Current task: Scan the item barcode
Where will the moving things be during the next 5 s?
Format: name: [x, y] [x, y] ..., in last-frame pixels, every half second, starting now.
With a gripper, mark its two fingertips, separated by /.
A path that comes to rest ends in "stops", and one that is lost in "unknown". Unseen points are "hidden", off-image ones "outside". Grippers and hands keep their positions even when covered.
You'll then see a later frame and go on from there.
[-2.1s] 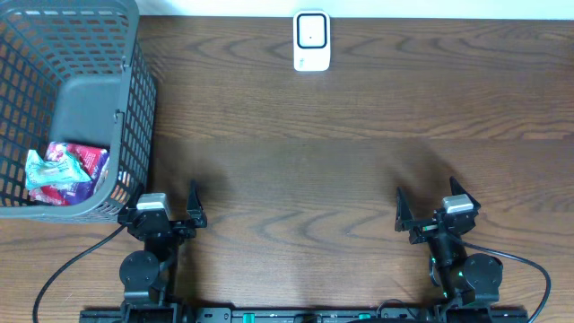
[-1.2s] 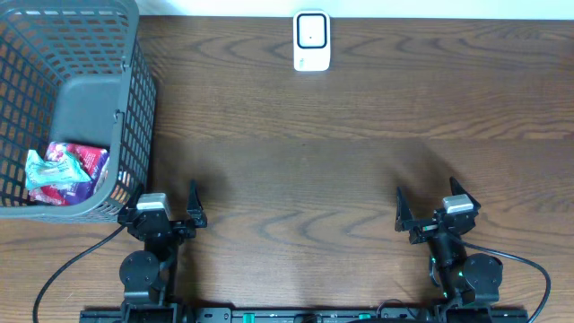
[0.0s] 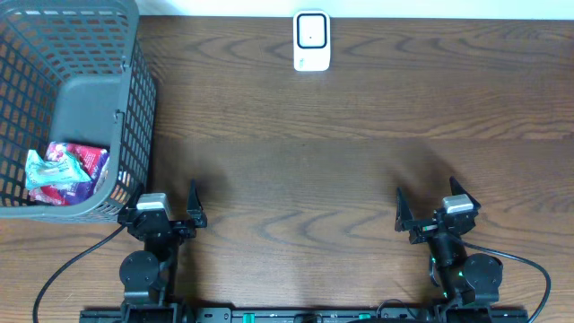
teal packet: [54, 170] [54, 170] [54, 170] hidden hidden [54, 170] [55, 170] [56, 170] [56, 173] [63, 121] [205, 63]
robot's left gripper: [144, 185]/[192, 182] [174, 182]/[213, 185] [168, 173]/[216, 211] [108, 69]/[177, 98] [17, 13]/outside outside/[32, 65] [26, 164]/[61, 129] [54, 187]/[80, 153] [63, 172]/[65, 170] outside/[1, 98] [213, 76]/[217, 74]

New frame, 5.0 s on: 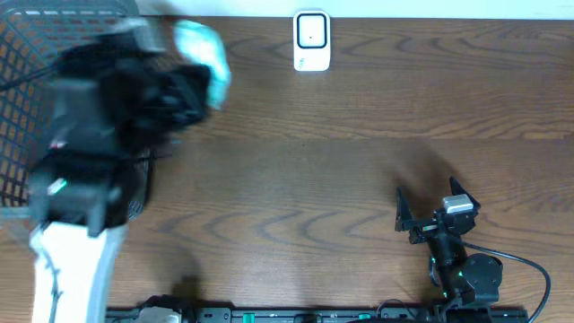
teal packet: [205, 63] [312, 112] [330, 137] [342, 158] stops
robot's left gripper: [213, 76]/[217, 74] [312, 115]/[316, 115] [321, 133]/[340, 133] [253, 51]/[288, 49] [9, 118]/[37, 88] [38, 160]/[72, 129] [67, 176]/[93, 156] [71, 159]/[72, 158] [21, 151]/[48, 109] [63, 168]/[92, 136] [71, 174]/[98, 150]

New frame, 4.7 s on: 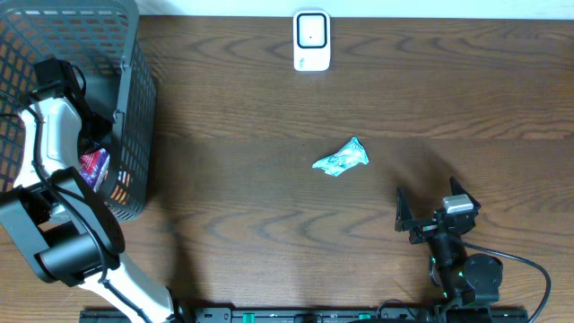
red and purple pack: [72, 172] [55, 164] [38, 156] [27, 40] [206, 76] [283, 132] [322, 122] [337, 118] stops
robot's left gripper: [64, 169]/[93, 138] [78, 168]/[82, 164] [46, 145]/[49, 142] [29, 26]/[32, 22] [220, 76]/[225, 75] [291, 128]/[295, 128] [324, 117]/[352, 117] [263, 59]/[300, 49] [49, 75]/[84, 38] [39, 190]/[59, 147] [59, 205]/[74, 165]

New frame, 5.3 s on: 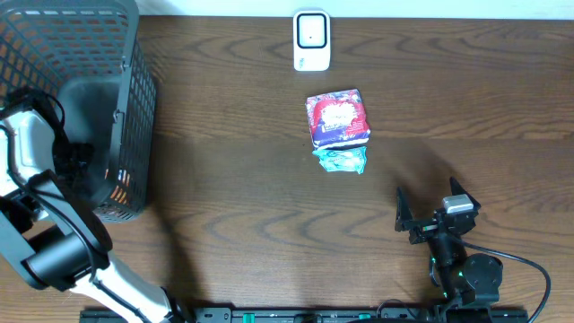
red Top chocolate bar: hidden hidden [62, 147] [80, 65] [228, 62] [278, 109] [272, 127] stops
small orange packet: [118, 186] [122, 179] [124, 173] [126, 170] hidden [126, 170] [126, 170] hidden hidden [126, 170] [126, 170]
robot's left gripper: [67, 209]/[83, 172] [78, 204]/[88, 187] [53, 153]/[53, 151] [52, 25]/[53, 24] [251, 59]/[253, 59] [275, 101]/[282, 101] [266, 110]/[291, 108] [229, 96]/[270, 93] [13, 46]/[65, 13] [20, 134]/[61, 102] [73, 163]/[109, 137]

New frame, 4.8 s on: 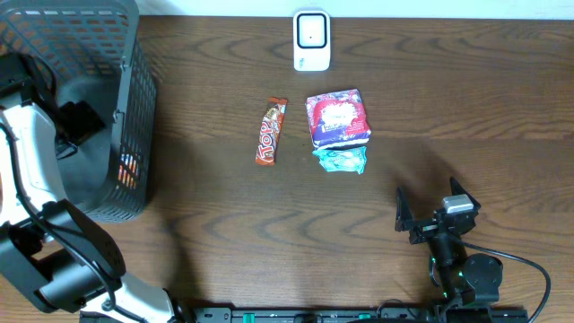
small orange packet: [126, 170] [126, 170] [125, 171] [84, 123] [43, 74] [170, 57] [248, 109] [248, 125] [248, 132] stops
robot's left gripper: [57, 157]/[95, 130] [85, 172]/[119, 147] [108, 182]/[131, 164] [119, 168]/[120, 166] [26, 77]/[27, 74] [174, 56]/[177, 55] [244, 106]/[247, 105] [243, 115]/[251, 114] [225, 113]/[248, 110] [186, 139]/[234, 134] [185, 142]/[233, 137]
robot's right gripper: [399, 189]/[447, 179] [399, 189]/[447, 179] [399, 189]/[447, 179] [399, 189]/[447, 179] [399, 189]/[447, 179] [399, 189]/[447, 179] [399, 189]/[447, 179] [399, 189]/[447, 179] [399, 189]/[447, 179] [399, 189]/[447, 179] [386, 194]/[428, 177]

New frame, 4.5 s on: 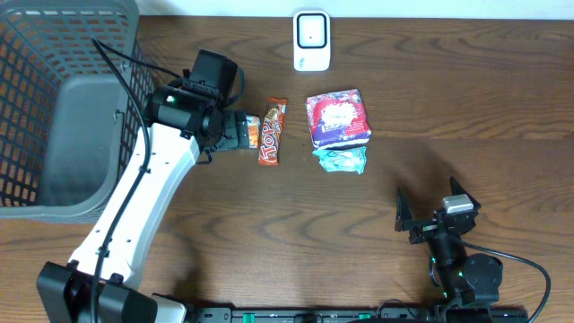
red and purple pack: [337, 118] [337, 118] [337, 118] [337, 118] [337, 118] [337, 118] [335, 120] [399, 103] [439, 102] [381, 105] [353, 116]
robot's right gripper: [399, 189]/[447, 179] [386, 194]/[428, 177] [403, 222]/[443, 178] [387, 121]/[431, 104] [360, 95]/[392, 89] [348, 117]/[374, 118] [354, 124]/[354, 124] [407, 99]/[407, 99] [447, 110]/[447, 110] [368, 114]/[384, 109] [322, 108]/[354, 102]

